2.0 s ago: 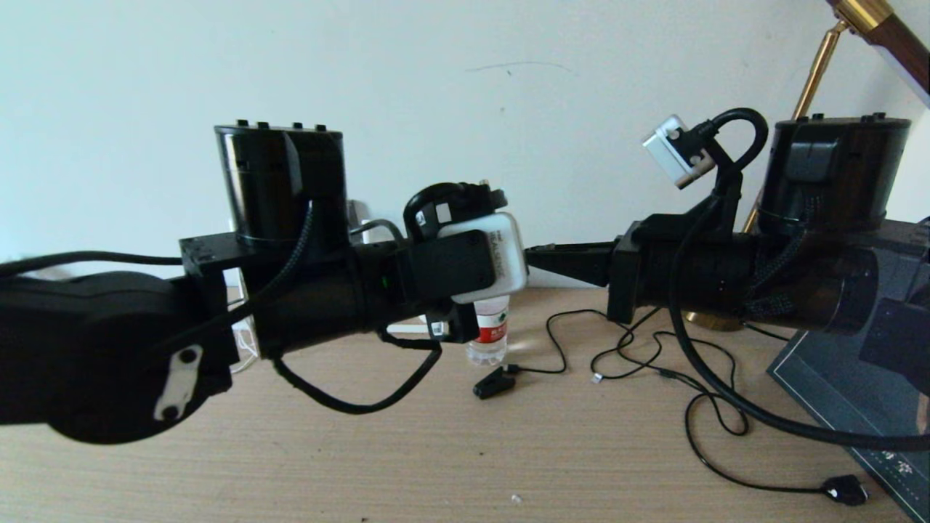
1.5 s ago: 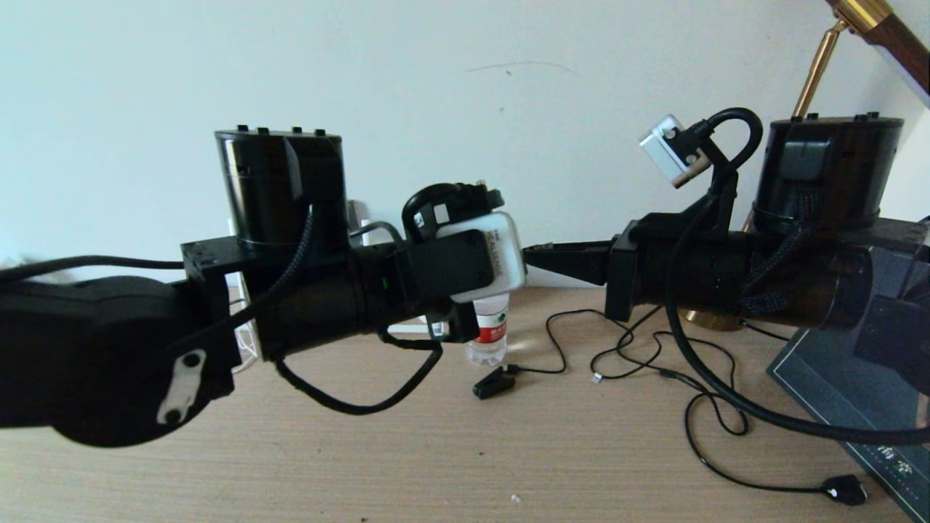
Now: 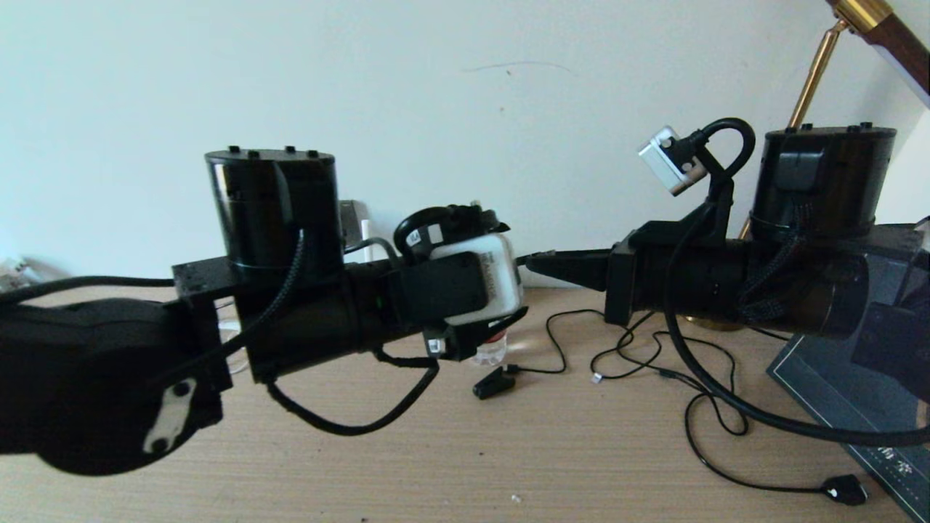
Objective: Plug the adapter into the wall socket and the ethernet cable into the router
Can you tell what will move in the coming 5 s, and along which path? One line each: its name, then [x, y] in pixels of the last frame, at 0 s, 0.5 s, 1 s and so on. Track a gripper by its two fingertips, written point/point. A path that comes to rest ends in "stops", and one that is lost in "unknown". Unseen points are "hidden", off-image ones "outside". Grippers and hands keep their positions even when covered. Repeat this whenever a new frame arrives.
black ethernet cable: [349, 312] [339, 325] [327, 320] [320, 282] [331, 277] [340, 270] stops
robot's left gripper: [501, 225]/[519, 300] [388, 213]/[434, 293] [367, 214]/[427, 292] [379, 181]/[442, 264] [416, 160]/[470, 254] [464, 152]/[507, 251] [478, 129]/[519, 239] [481, 117]/[522, 231] [470, 116]/[509, 228] [469, 132]/[506, 240] [480, 130]/[516, 243]
robot's right gripper: [536, 255]/[539, 254] [517, 273]/[520, 275] [466, 238]/[469, 244] [450, 199]/[453, 207] [497, 186]/[499, 194] [507, 181]/[509, 189] [505, 177]/[507, 186] [507, 179]/[508, 188] [509, 175]/[511, 185] [510, 175]/[511, 185] [508, 186]/[509, 196]

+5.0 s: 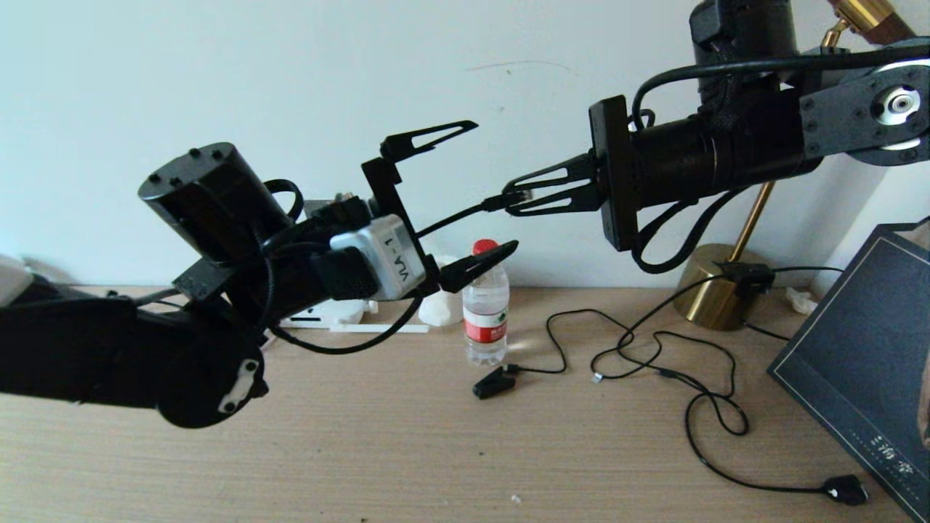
black ethernet cable: [343, 272] [339, 274] [334, 277] [321, 288] [280, 321] [244, 350] [240, 362] [234, 376] [235, 363] [265, 323] [289, 305]
robot's left gripper: [480, 130]/[516, 243] [498, 169]/[517, 231] [503, 207]/[504, 211] [501, 216]/[502, 220] [449, 256]/[450, 259] [385, 268]/[387, 269] [373, 265]/[374, 265] [372, 266]/[373, 264] [382, 290]/[384, 292] [428, 229]/[430, 232] [452, 239]/[453, 242]
robot's right gripper: [508, 186]/[509, 196] [506, 187]/[508, 197] [506, 187]/[508, 197] [501, 162]/[514, 221] [519, 157]/[543, 249] [593, 220]/[641, 287] [620, 262]/[668, 319] [611, 264]/[655, 324] [572, 159]/[594, 279] [507, 122]/[526, 251] [501, 142]/[522, 263]

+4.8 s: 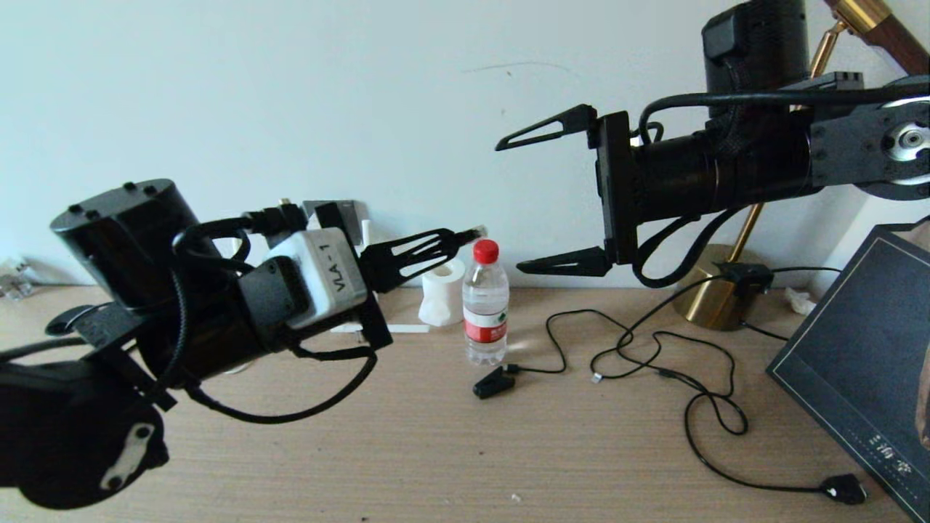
black ethernet cable: [288, 308] [290, 300] [293, 292] [295, 293] [298, 296] [298, 301] [303, 304] [311, 307] [311, 308] [309, 308] [301, 309]
robot's left gripper: [453, 240]/[454, 244] [445, 233]/[446, 236] [450, 213]/[452, 217] [456, 220]/[457, 224] [459, 222]/[460, 226] [459, 231]/[460, 235] [454, 228]/[463, 258] [445, 199]/[472, 285] [438, 182]/[473, 290] [441, 194]/[469, 283] [455, 238]/[457, 246]
robot's right gripper: [502, 137]/[522, 258] [494, 146]/[517, 270] [476, 154]/[502, 280] [470, 154]/[497, 279] [475, 182]/[491, 256] [474, 219]/[476, 227] [469, 224]/[471, 232] [471, 224]/[473, 232] stops

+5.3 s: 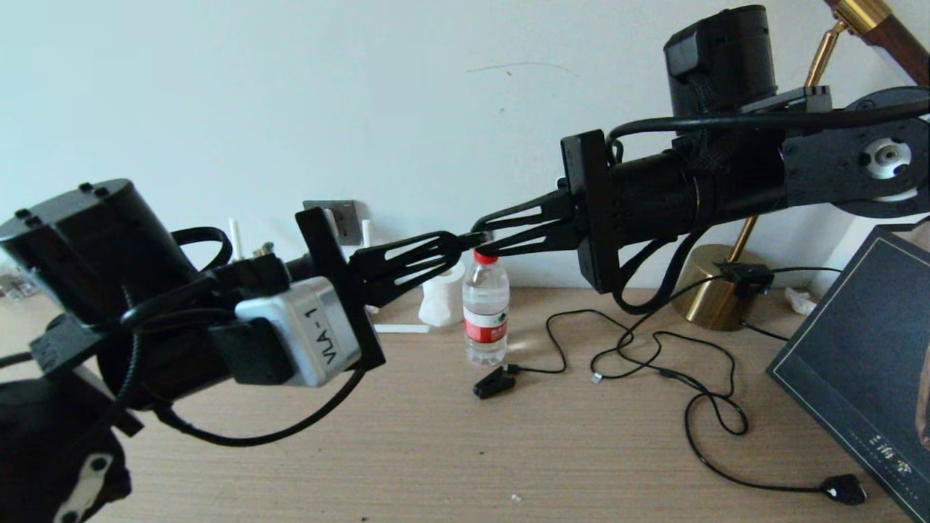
black ethernet cable: [299, 311] [272, 356] [239, 379] [215, 385] [208, 387] [200, 387] [185, 376] [170, 366] [167, 354] [167, 344] [167, 336]
robot's left gripper: [456, 245]/[458, 252] [443, 311]/[445, 318] [398, 303]/[402, 306] [347, 320]/[350, 319] [309, 300]/[312, 299] [273, 340]/[277, 338] [272, 400]/[277, 400] [283, 436]/[288, 436] [291, 398]/[295, 399] [295, 372]/[299, 373] [296, 360]/[300, 360]
robot's right gripper: [476, 225]/[478, 234] [482, 203]/[501, 272] [557, 239]/[596, 308] [699, 307]/[716, 325] outside outside outside outside stops

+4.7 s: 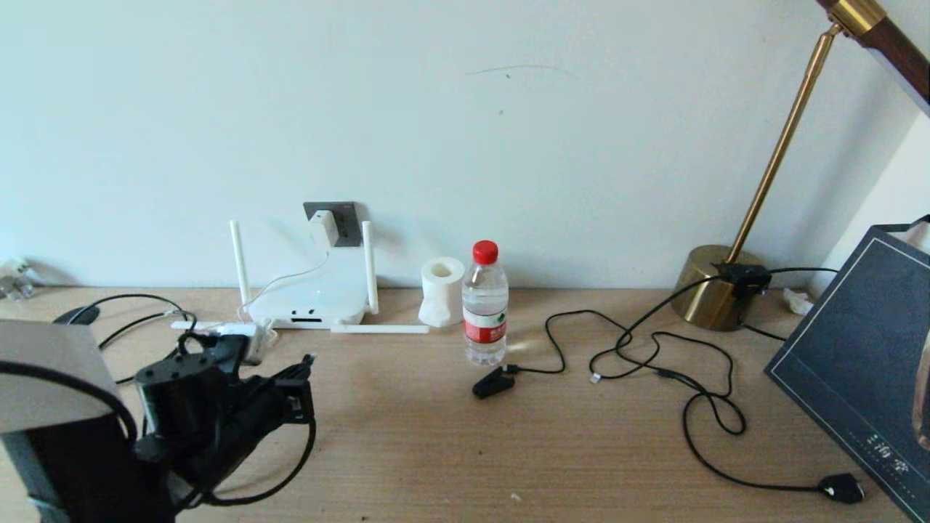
robot's left gripper: [298, 368]/[302, 369] [293, 354]/[297, 354] [291, 350]/[295, 350] [298, 346]/[302, 346] [301, 345]/[304, 345] [296, 342]/[300, 342] [296, 337]/[300, 338] [301, 334]/[304, 334] stops

